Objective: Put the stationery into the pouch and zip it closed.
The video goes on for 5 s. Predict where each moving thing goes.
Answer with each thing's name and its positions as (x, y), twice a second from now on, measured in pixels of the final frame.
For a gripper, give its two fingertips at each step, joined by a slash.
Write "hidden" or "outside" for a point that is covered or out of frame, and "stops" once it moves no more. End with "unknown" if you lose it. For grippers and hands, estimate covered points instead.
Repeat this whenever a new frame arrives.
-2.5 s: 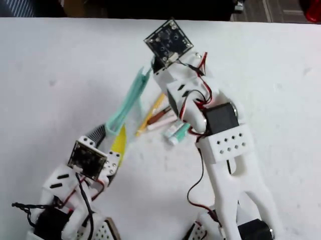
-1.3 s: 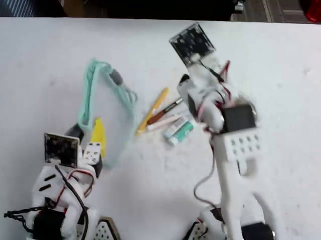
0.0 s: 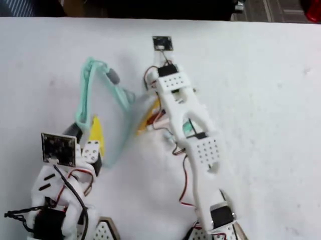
teal mesh zipper pouch: (104, 110) (104, 110) (112, 106) (121, 104) (125, 105) (126, 105) (128, 105) stops
yellow pen: (152, 112) (154, 113) (163, 111) (172, 109) (173, 97) (184, 68) (169, 57) (154, 53) (137, 76) (125, 97) (130, 106)
red and black marker: (169, 109) (170, 109) (174, 107) (177, 106) (176, 106) (175, 106) (175, 106) (175, 106) hidden hidden hidden
left gripper: (90, 115)/(96, 116) (90, 115)/(96, 116) (97, 110)/(103, 112) (106, 107)/(112, 109) (111, 109)/(116, 110) (112, 109)/(118, 111) (118, 110)/(124, 113) (123, 111)/(128, 114) stops
right gripper: (160, 94)/(176, 91) (164, 93)/(179, 91) (174, 89)/(184, 89) (183, 85)/(190, 86) (183, 68)/(189, 70) (193, 43)/(200, 44) (183, 31)/(193, 30) (169, 24)/(184, 21) (137, 39)/(159, 30) (118, 54)/(144, 40) (150, 65)/(172, 57)

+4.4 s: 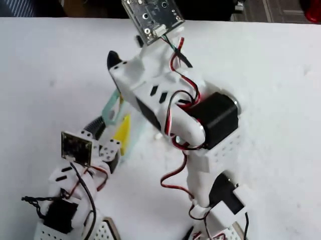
teal mesh zipper pouch: (130, 105) (130, 105) (130, 105) (130, 105) (130, 105) (134, 105) (134, 105) (134, 105) (134, 105) (134, 105) (137, 105)
yellow pen: (124, 95) (129, 104) (134, 114) (135, 118) (135, 118) (136, 118) (136, 118) (136, 118) (136, 118) (136, 118) hidden
red and black marker: hidden hidden (175, 106) (175, 106) (175, 106) (175, 106) (176, 109) (178, 112) (184, 95) (192, 73) (186, 54)
green and white glue stick: hidden hidden (184, 132) (184, 132) (184, 132) (184, 132) (186, 133) (189, 135) stops
left gripper: (123, 111)/(129, 114) (124, 111)/(129, 114) (125, 112)/(130, 115) (125, 112)/(130, 115) (125, 112)/(130, 115) (129, 114)/(134, 118) (129, 114)/(134, 118) (129, 114)/(134, 118) (129, 114)/(134, 118) (129, 114)/(134, 118) (132, 116)/(137, 119)
right gripper: (112, 52)/(138, 37) (144, 63)/(167, 53) (176, 74)/(195, 70) (187, 85)/(203, 85) (186, 90)/(199, 91) (185, 91)/(197, 91) (187, 91)/(196, 92) (189, 91)/(196, 92) (193, 71)/(200, 72) (201, 50)/(208, 50) (201, 29)/(211, 29)

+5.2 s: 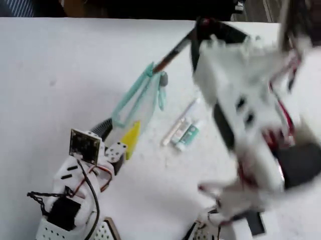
red and black marker: (181, 46) (152, 71) (140, 86) hidden hidden hidden hidden hidden hidden hidden hidden
pale pink pen: (181, 121) (181, 121) (181, 121) (181, 121) (181, 121) (181, 121) (181, 121) (181, 123) (184, 126) (184, 129) (186, 121)
green and white glue stick: (190, 135) (190, 135) (190, 135) hidden (190, 135) (190, 135) (190, 135) (191, 136) (196, 139) (197, 139) (198, 140)
small white eraser: (181, 132) (181, 132) (181, 132) hidden (181, 132) (181, 132) (181, 132) (182, 133) (187, 136) (187, 138) (188, 139)
right gripper: (199, 19)/(211, 19) (167, 44)/(176, 41) (141, 61)/(159, 52) (148, 63)/(178, 50) (184, 56)/(210, 53) (188, 97)/(207, 95) (188, 104)/(204, 105) (188, 104)/(201, 106) (189, 105)/(197, 107) (189, 106)/(197, 108) (192, 94)/(200, 96)

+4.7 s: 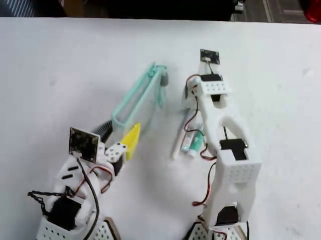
pale pink pen: (184, 131) (188, 115) (199, 77) (208, 71) (190, 76) (176, 80) (176, 75) (156, 75) hidden hidden hidden
right gripper: (189, 106)/(197, 109) (193, 86)/(201, 88) (208, 49)/(219, 50) (222, 45)/(233, 48) (203, 50)/(215, 51) (189, 53)/(201, 53) (191, 50)/(205, 50) (165, 47)/(178, 46) (155, 53)/(182, 47) (172, 62)/(200, 57) (190, 80)/(215, 78)

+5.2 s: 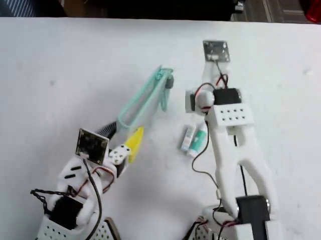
green and white glue stick: (198, 140) (198, 140) (198, 140) (196, 140) (196, 141) (195, 140) (209, 109) (179, 76) (149, 80) (142, 90) (139, 102)
right gripper: (192, 103)/(214, 101) (191, 119)/(210, 119) (193, 125)/(210, 127) (194, 126)/(209, 129) (193, 127)/(207, 129) (194, 125)/(206, 127) (210, 91)/(221, 95) (180, 45)/(194, 45) (145, 51)/(159, 48) (139, 62)/(152, 60) (141, 79)/(173, 64)

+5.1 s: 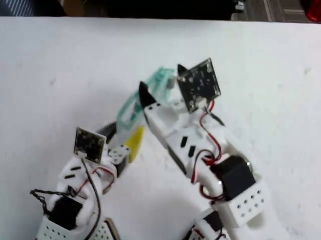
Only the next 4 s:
teal mesh zipper pouch: (143, 107) (141, 107) (139, 107) (137, 107) (136, 107) (133, 107) stops
left gripper: (139, 121)/(143, 125) (137, 121)/(142, 125) (135, 121)/(140, 125) (134, 121)/(139, 125) (133, 120)/(138, 124) (127, 117)/(132, 121) (123, 115)/(129, 119) stops
right gripper: (142, 82)/(179, 64) (141, 85)/(173, 68) (139, 87)/(167, 72) (137, 91)/(161, 77) (138, 103)/(163, 87) (163, 112)/(186, 104) (181, 123)/(201, 120) (180, 136)/(195, 134) (182, 136)/(192, 134)

